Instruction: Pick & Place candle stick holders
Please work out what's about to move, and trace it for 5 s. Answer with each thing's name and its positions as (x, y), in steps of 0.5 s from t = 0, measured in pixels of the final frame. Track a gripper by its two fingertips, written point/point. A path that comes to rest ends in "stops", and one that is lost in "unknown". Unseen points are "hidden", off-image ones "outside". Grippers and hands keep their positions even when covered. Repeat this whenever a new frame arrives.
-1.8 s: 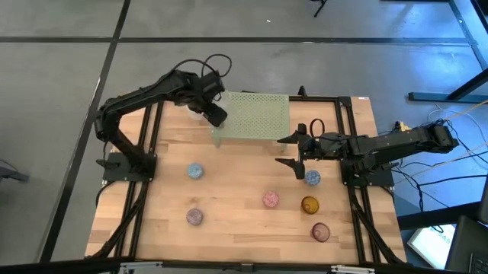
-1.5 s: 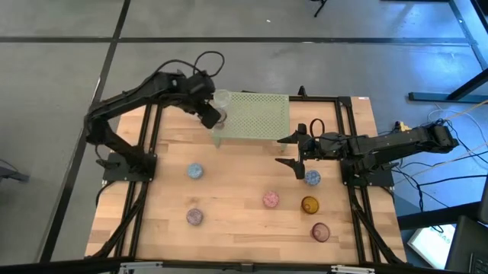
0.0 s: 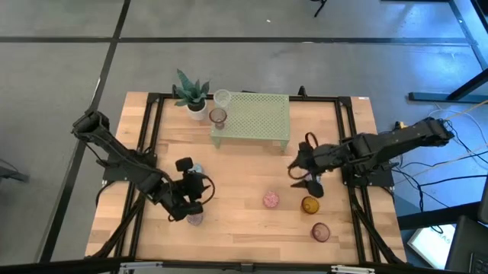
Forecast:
amber glass candle holder: (310, 205) (310, 205) (310, 205) (310, 206) (302, 197) (286, 173) (264, 124) (251, 108) (248, 106) stops
robot's left gripper: (209, 178)/(210, 185) (224, 185)/(224, 192) (226, 180)/(226, 187) (225, 181)/(225, 187) (224, 180)/(224, 187) (224, 180)/(223, 187) (223, 179)/(223, 186) (219, 181)/(217, 188) stops
robot's right gripper: (291, 187)/(289, 170) (309, 213)/(307, 197) (310, 208)/(309, 195) (310, 202)/(310, 198) (307, 199)/(307, 198) (283, 166)/(284, 164) (266, 121)/(267, 121) (254, 105)/(255, 104) (250, 100)/(251, 100) stops

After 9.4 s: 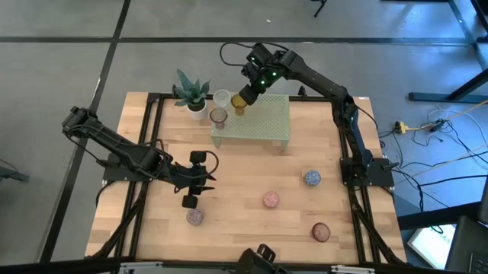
pink glass candle holder: (320, 232) (320, 232) (320, 232) (320, 232) (320, 232) (320, 232) (320, 232) (320, 232) (320, 232) (323, 233) (296, 211)
robot's left gripper: (216, 180)/(214, 188) (216, 180)/(214, 187) (216, 179)/(216, 186) (216, 178)/(216, 185) (217, 175)/(217, 182) (217, 172)/(218, 179) stops
robot's right gripper: (244, 97)/(246, 95) (249, 92)/(251, 90) (272, 120)/(273, 117) (305, 165)/(306, 162) (320, 189)/(323, 182) (328, 214)/(331, 205) (323, 226)/(326, 218) (323, 228)/(325, 220) (324, 228)/(326, 222) (325, 228)/(326, 227) (299, 207)/(299, 205)

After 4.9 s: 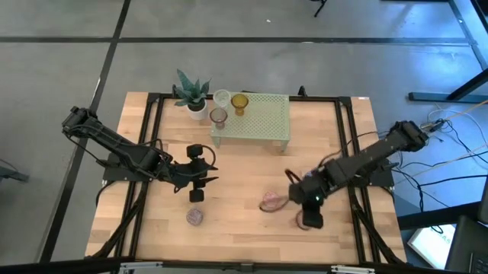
pink glass candle holder: (304, 220) (263, 173) (247, 130) (245, 127) (243, 126) (242, 125) (241, 125) (242, 127) (242, 124) stops
robot's left gripper: (218, 170)/(218, 177) (218, 170)/(218, 177) (218, 171)/(218, 178) (218, 171)/(218, 178) (218, 171)/(218, 178) (218, 171)/(218, 178) (218, 171)/(218, 178) (218, 171)/(218, 178) (218, 171)/(218, 178) (218, 165)/(219, 172) (233, 149)/(234, 157)
robot's right gripper: (305, 214)/(305, 213) (268, 167)/(268, 166) (252, 126)/(253, 126) (249, 122)/(250, 121) (248, 123)/(249, 122) (248, 122)/(249, 120) (246, 121)/(248, 119) (248, 121)/(249, 120) stops

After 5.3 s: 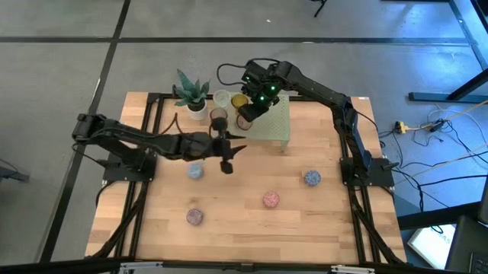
robot's left gripper: (245, 138)/(246, 145) (251, 133)/(253, 140) (250, 129)/(252, 135) (248, 129)/(250, 135) (242, 134)/(241, 140) (243, 130)/(242, 136) (243, 125)/(241, 131) (243, 127)/(241, 133) stops

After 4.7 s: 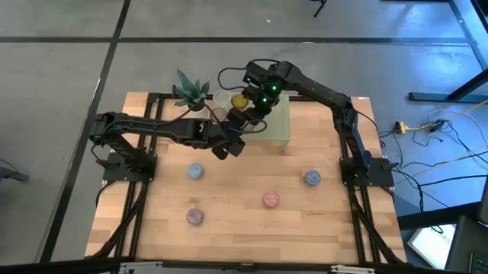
robot's left gripper: (243, 130)/(242, 132) (242, 130)/(242, 131) (242, 131)/(242, 132) (242, 130)/(241, 131) (241, 128)/(241, 129) (241, 129)/(241, 129) (240, 127)/(240, 127) (240, 125)/(240, 125) (238, 127)/(238, 127) (215, 135)/(215, 135) (214, 144)/(214, 144)
robot's right gripper: (252, 124)/(254, 122) (252, 125)/(253, 122) (252, 124)/(253, 122) (249, 120)/(250, 118) (250, 124)/(252, 120) (250, 126)/(252, 119) (254, 123)/(256, 116) (267, 120)/(268, 112) (279, 127)/(278, 117) (282, 155)/(281, 146) (281, 148)/(281, 144)

